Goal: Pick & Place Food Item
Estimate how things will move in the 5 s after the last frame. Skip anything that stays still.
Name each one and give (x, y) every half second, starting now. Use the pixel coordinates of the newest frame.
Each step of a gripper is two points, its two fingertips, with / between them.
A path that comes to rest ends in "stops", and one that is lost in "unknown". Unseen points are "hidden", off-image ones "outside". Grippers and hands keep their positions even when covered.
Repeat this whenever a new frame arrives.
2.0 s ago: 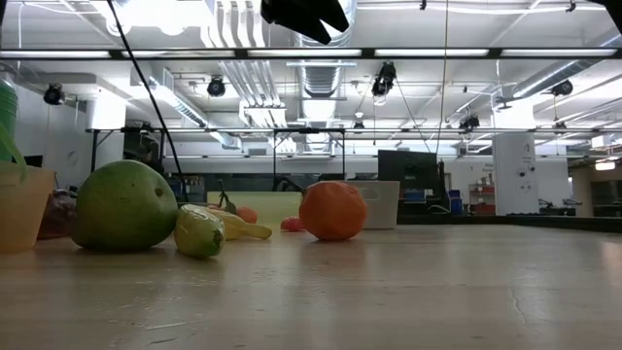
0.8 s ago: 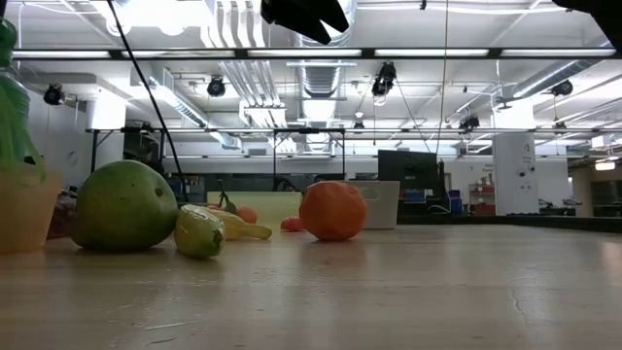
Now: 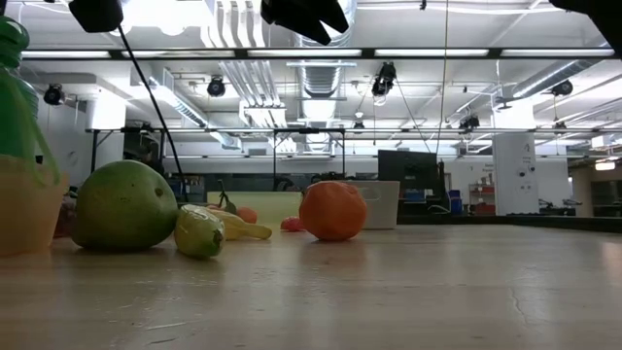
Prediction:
robot's right gripper: outside outside outside outside outside outside outside outside outside outside/(407, 25) outside

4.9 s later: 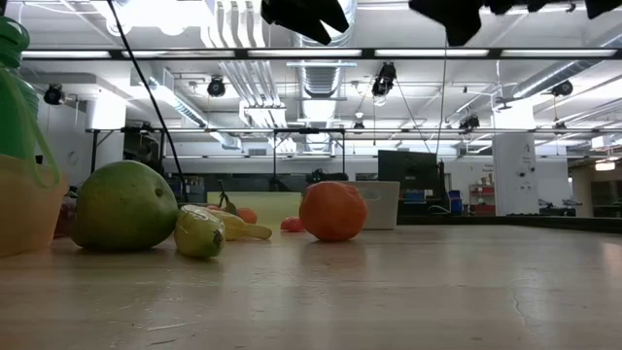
robot's left gripper: (329, 42)/(345, 29) (329, 42)/(345, 29) (328, 43)/(346, 28) (313, 55)/(328, 44) (272, 91)/(283, 93) (255, 141)/(270, 141) (224, 157)/(246, 160) (213, 167)/(236, 173) (207, 185)/(232, 192) (217, 184)/(243, 190) (215, 196)/(241, 203)
robot's right gripper: outside/(409, 5) outside/(422, 13) outside/(429, 30) (463, 15)/(433, 46) stops

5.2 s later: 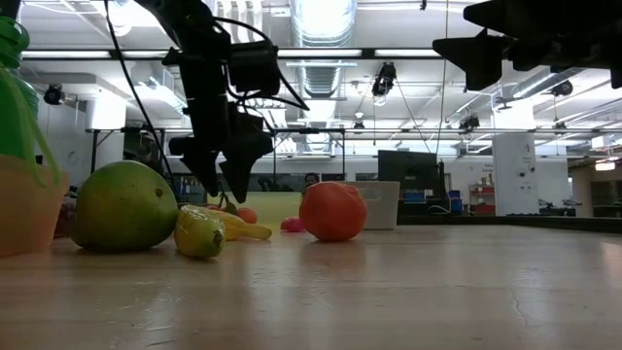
pair of red cherries with leaf: (231, 213) (231, 213) (233, 213) (234, 214) (248, 203) (284, 181) (313, 170) (340, 162) (366, 155) (364, 181) (365, 202)
robot's left gripper: (216, 196)/(241, 203) (221, 199)/(238, 203) (231, 199)/(236, 200) (236, 199)/(236, 199) (252, 187)/(252, 187) (279, 165)/(279, 165) (324, 125)/(324, 125) (346, 107)/(346, 107) (366, 138)/(366, 138) (369, 162)/(369, 162) (373, 164)/(373, 164)

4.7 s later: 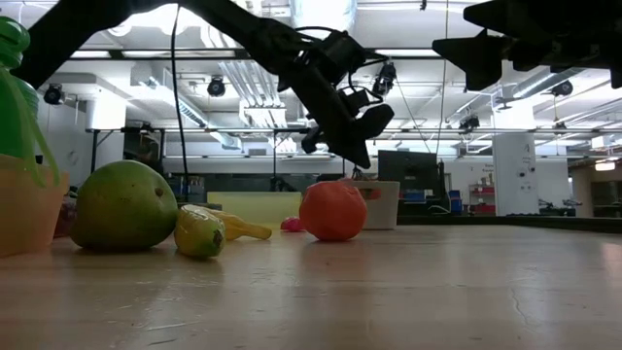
pair of red cherries with leaf: (363, 192) (365, 209) hidden hidden hidden hidden hidden hidden hidden hidden hidden
robot's left gripper: (369, 165)/(369, 165) (373, 164)/(377, 163) (360, 162)/(376, 158) (327, 139)/(344, 133) (313, 166)/(332, 166) (298, 201)/(317, 200) (294, 212)/(313, 212) (292, 215)/(311, 214) (290, 226)/(309, 226) (285, 232)/(304, 233) (286, 232)/(305, 232)

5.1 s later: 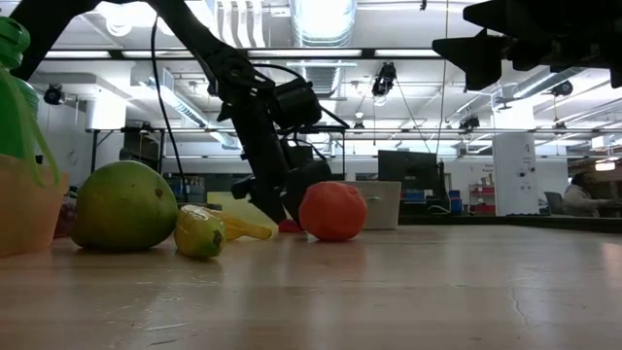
small pink-red toy food: (291, 226) (290, 226) (292, 219) (296, 211) (296, 215) (295, 223) (294, 226) (294, 226) (299, 226) (303, 226) (306, 226)
robot's left gripper: (287, 232)/(304, 232) (290, 230)/(304, 230) (296, 205)/(310, 203) (297, 201)/(311, 199) (294, 220)/(309, 220) (297, 224)/(313, 222) (281, 229)/(308, 228) (282, 230)/(309, 229) (286, 231)/(307, 230) (292, 231)/(301, 230) (293, 230)/(302, 230)

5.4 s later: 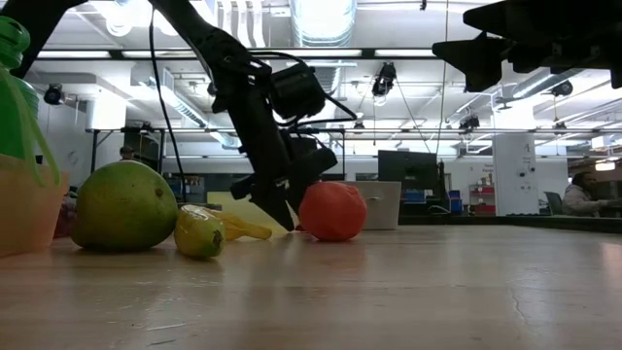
small pink-red toy food: (307, 226) (309, 226) (310, 226) (310, 226) (310, 226) (308, 226) (307, 226) (315, 198) (331, 160) (348, 146) (350, 164)
robot's left gripper: (293, 230)/(312, 227) (299, 220)/(329, 216) (301, 226)/(328, 223) (305, 228)/(330, 222) (309, 235)/(326, 231) (311, 235)/(325, 232) (311, 233)/(325, 230) (313, 209)/(327, 204) (332, 155)/(346, 147) (349, 141)/(364, 134) (349, 175)/(364, 169)

